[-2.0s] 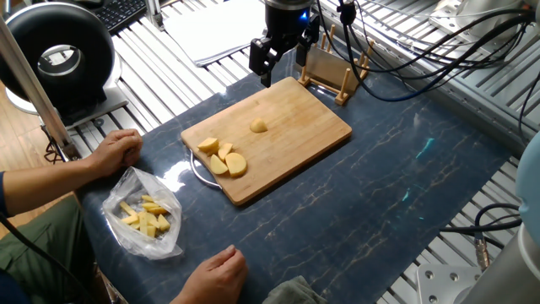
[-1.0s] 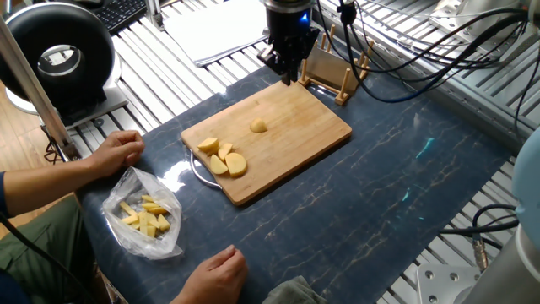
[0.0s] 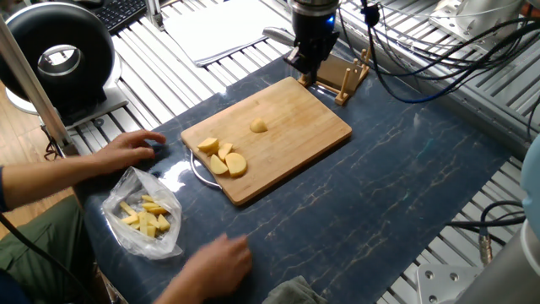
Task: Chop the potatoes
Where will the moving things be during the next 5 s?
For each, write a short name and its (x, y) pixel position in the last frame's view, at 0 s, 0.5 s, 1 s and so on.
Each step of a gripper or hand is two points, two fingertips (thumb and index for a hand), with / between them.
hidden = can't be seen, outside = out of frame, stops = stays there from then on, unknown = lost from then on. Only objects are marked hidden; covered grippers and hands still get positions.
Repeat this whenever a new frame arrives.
hand on the left: (154, 153)/(165, 139) (168, 152)/(180, 141) (180, 153)/(192, 139) (190, 154)/(202, 135) (183, 157)/(196, 138) (191, 151)/(202, 135) (195, 149)/(204, 132) (192, 149)/(201, 133) (183, 158)/(189, 144) (189, 154)/(196, 141) (192, 151)/(198, 139)
hand on the right: (224, 236)/(245, 237) (238, 210)/(258, 208) (243, 200)/(263, 197) (243, 200)/(263, 198) (233, 206)/(251, 205) (238, 202)/(256, 198) (241, 198)/(261, 194) (240, 197)/(258, 193) (230, 209)/(248, 207) (236, 205)/(254, 201) (241, 202)/(257, 198)
gripper: (310, 82)/(311, 82) (307, 81)/(307, 81) (310, 74)/(312, 73) (319, 60)/(323, 57) (329, 56)/(329, 56) (329, 56)/(329, 56) (326, 59)/(327, 57) (326, 54)/(331, 49) (325, 54)/(330, 48) (332, 54)/(338, 49) (330, 52)/(334, 47)

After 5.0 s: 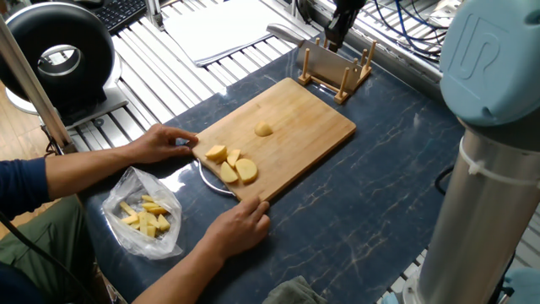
hand on the right: (241, 202)/(257, 198) (237, 209)/(254, 204) stops
gripper: (330, 52)/(335, 47) (326, 52)/(332, 46) (326, 53)/(333, 47) (327, 54)/(333, 48) (322, 56)/(329, 51) (318, 58)/(325, 53) (312, 60)/(319, 55) (309, 61)/(317, 56) (308, 61)/(316, 57) (310, 62)/(317, 58) (314, 63)/(321, 59)

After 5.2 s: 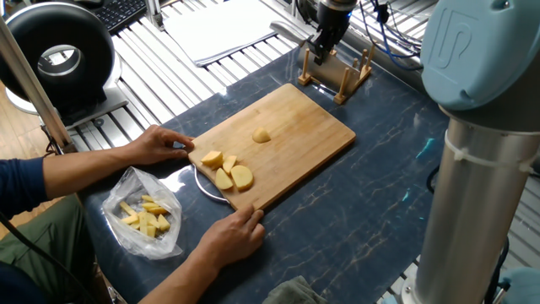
steel cleaver: (322, 62) (320, 63) (318, 63) (320, 61) (329, 53) (340, 45) (352, 47) (351, 57) (334, 68) (340, 66) (336, 70)
wooden cutting board: (269, 147) (269, 147) (269, 147) (269, 147) (270, 147) (271, 146) (272, 144) (275, 143) (281, 144) stops
hand on the left: (187, 155)/(193, 145) (187, 155)/(193, 145) (187, 155)/(193, 145) (187, 155)/(193, 145) (188, 154)/(194, 145) (189, 152)/(196, 144) (191, 151)/(198, 142) (194, 150)/(202, 139) (201, 149)/(210, 138) stops
hand on the right: (235, 211)/(252, 206) (235, 211)/(252, 206) (235, 211)/(252, 206) (235, 211)/(252, 206) (236, 211)/(253, 205) (237, 209)/(254, 204) (240, 207)/(256, 202) (243, 206)/(260, 200) (248, 206)/(265, 201) (249, 208)/(265, 203) (205, 188)/(222, 186)
gripper: (315, 63)/(321, 60) (312, 63)/(318, 60) (313, 62)/(314, 62) (317, 60)/(317, 60) (324, 52)/(324, 52) (335, 42)/(335, 42) (354, 43)/(354, 43) (346, 58)/(347, 58) (329, 65)/(330, 65) stops

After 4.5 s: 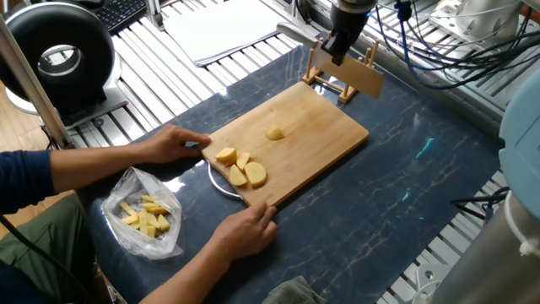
steel cleaver: (340, 66) (336, 70) (333, 74) (329, 78) (333, 78) (326, 80) (321, 79) (305, 72) (272, 74) (265, 83) (268, 90)
wooden cutting board: (283, 145) (281, 146) (279, 148) (278, 149) (279, 148) (283, 146) (274, 153) (279, 150) (283, 145) (277, 149) (277, 145)
hand on the left: (201, 152)/(210, 140) (199, 153)/(208, 141) (197, 155)/(207, 141) (196, 156)/(205, 142) (198, 156)/(207, 141) (202, 155)/(211, 139) (195, 152)/(198, 148) (197, 159)/(206, 146) (199, 153)/(208, 140) (194, 154)/(199, 144) (196, 153)/(201, 143)
hand on the right: (249, 208)/(265, 203) (205, 188)/(222, 186) (161, 168)/(180, 169) (116, 148)/(138, 152) (238, 196)/(262, 193) (249, 207)/(272, 198) (238, 216)/(257, 212) (248, 214)/(267, 207) (250, 207)/(268, 199) (241, 211)/(258, 205) (245, 208)/(263, 201)
gripper: (335, 63)/(335, 63) (332, 62)/(332, 62) (330, 68)/(330, 68) (325, 75)/(325, 75) (329, 76)/(329, 76) (321, 77)/(321, 77) (316, 77)/(316, 77) (299, 68)/(299, 68) (270, 69)/(270, 69) (260, 78)/(260, 78) (265, 89)/(265, 89)

